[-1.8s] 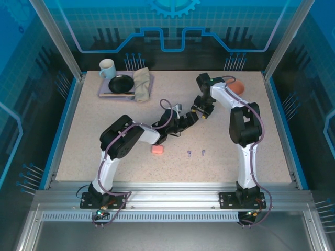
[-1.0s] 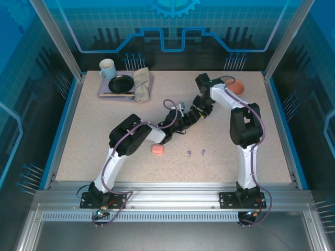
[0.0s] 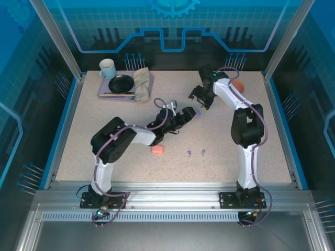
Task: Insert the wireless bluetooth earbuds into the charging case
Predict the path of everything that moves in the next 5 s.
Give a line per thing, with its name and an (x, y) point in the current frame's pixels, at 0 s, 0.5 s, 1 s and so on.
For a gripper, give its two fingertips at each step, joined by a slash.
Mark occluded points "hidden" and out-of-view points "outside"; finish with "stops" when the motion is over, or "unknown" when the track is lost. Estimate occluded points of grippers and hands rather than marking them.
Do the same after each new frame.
purple charging case: (196, 113) (196, 113) (196, 113) (196, 113) (196, 113) (196, 119) (197, 123) (197, 121) (196, 119) stops
robot's left gripper: (187, 118)/(195, 111) (178, 113)/(187, 105) (177, 113)/(186, 106) (177, 112)/(187, 105) (177, 112)/(187, 105) (177, 115)/(186, 107) (181, 122)/(191, 115) (183, 126)/(192, 120) (186, 125)/(193, 120) (189, 124)/(194, 119) (191, 122)/(195, 118)
robot's right gripper: (192, 101)/(202, 107) (191, 108)/(203, 113) (188, 112)/(201, 113) (190, 116)/(202, 116) (191, 116)/(199, 116) (192, 119)/(200, 120) (192, 123)/(199, 126) (193, 121)/(199, 125) (192, 118)/(199, 123) stops

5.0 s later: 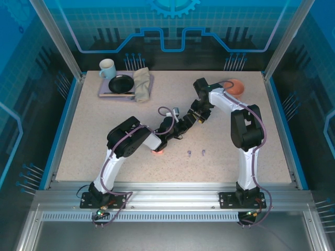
robot's left gripper: (191, 122)/(195, 118) (193, 121)/(196, 117) (193, 120)/(195, 118) (194, 120)/(195, 118) (197, 122)/(199, 121) (199, 124)/(201, 123) (197, 123)/(198, 123) (195, 124)/(197, 123) (196, 123)/(197, 122) (196, 120)/(198, 119) (197, 119)/(198, 119)
robot's right gripper: (192, 116)/(198, 121) (191, 115)/(197, 120) (191, 115)/(197, 120) (200, 107)/(207, 114) (204, 105)/(211, 112) (201, 111)/(208, 118) (200, 115)/(207, 120) (200, 119)/(206, 125) (199, 120)/(205, 124) (206, 121)/(211, 126) (205, 114)/(209, 117)

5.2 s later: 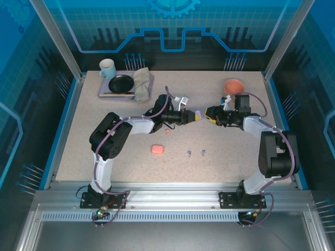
purple charging case: (198, 115) (198, 114) (197, 112) (198, 112) (198, 106) (194, 104) (187, 107) (182, 109) stops
robot's left gripper: (197, 119)/(198, 119) (198, 118)/(199, 118) (197, 117)/(198, 117) (197, 116)/(199, 114) (196, 116)/(201, 113) (181, 104)/(188, 102) (176, 106)/(183, 104) (177, 111)/(182, 108) (179, 111)/(182, 107) (180, 111)/(182, 109) (180, 113)/(181, 111)
robot's right gripper: (204, 114)/(207, 117) (201, 115)/(204, 118) (200, 115)/(201, 116) (201, 114)/(201, 114) (202, 108)/(202, 108) (198, 104)/(198, 104) (192, 106)/(192, 106) (188, 108)/(188, 108) (187, 107)/(187, 107) stops

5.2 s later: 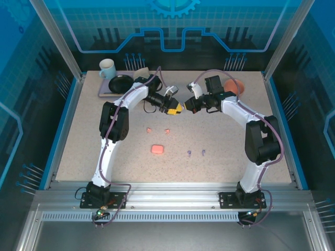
purple charging case: (180, 109) (180, 109) (184, 112) (186, 113) (184, 110) (182, 107) (181, 111) (181, 115) (181, 119) stops
robot's left gripper: (180, 113)/(181, 111) (181, 112)/(182, 111) (183, 117)/(184, 116) (187, 118)/(189, 119) (189, 116)/(191, 118) (183, 106)/(186, 108) (180, 117)/(182, 120) (185, 123)/(187, 126) stops
robot's right gripper: (184, 105)/(184, 105) (185, 105)/(185, 105) (193, 95)/(200, 93) (213, 96)/(221, 99) (216, 118)/(224, 122) (207, 128)/(215, 132) (206, 131)/(215, 134) (205, 144)/(214, 146) (201, 150)/(207, 151) (202, 151)/(207, 152) (204, 151)/(206, 151)

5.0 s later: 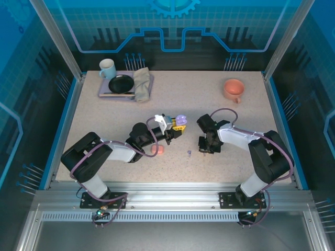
purple earbud: (205, 153) hidden hidden (204, 146) (205, 173) (205, 173) (205, 173) (204, 166) (202, 160) stops
robot's right gripper: (204, 151)/(206, 152) (205, 148)/(206, 148) (207, 129)/(208, 130) (206, 143)/(206, 143) (203, 144)/(208, 145) (201, 160)/(211, 160) (203, 174)/(213, 173) (206, 176)/(215, 175) (205, 158)/(212, 158) (201, 149)/(208, 149) (198, 158)/(205, 157)

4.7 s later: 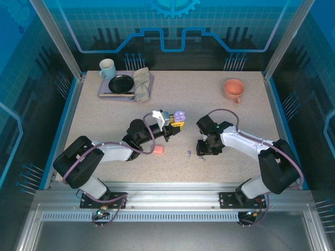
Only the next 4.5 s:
robot's right gripper: (200, 153)/(208, 153) (198, 160)/(205, 159) (200, 159)/(205, 158) (199, 159)/(204, 158) (201, 158)/(203, 157) (200, 151)/(201, 151) (204, 142)/(204, 142) (206, 153)/(206, 153) (205, 154)/(208, 153) (204, 155)/(208, 154)

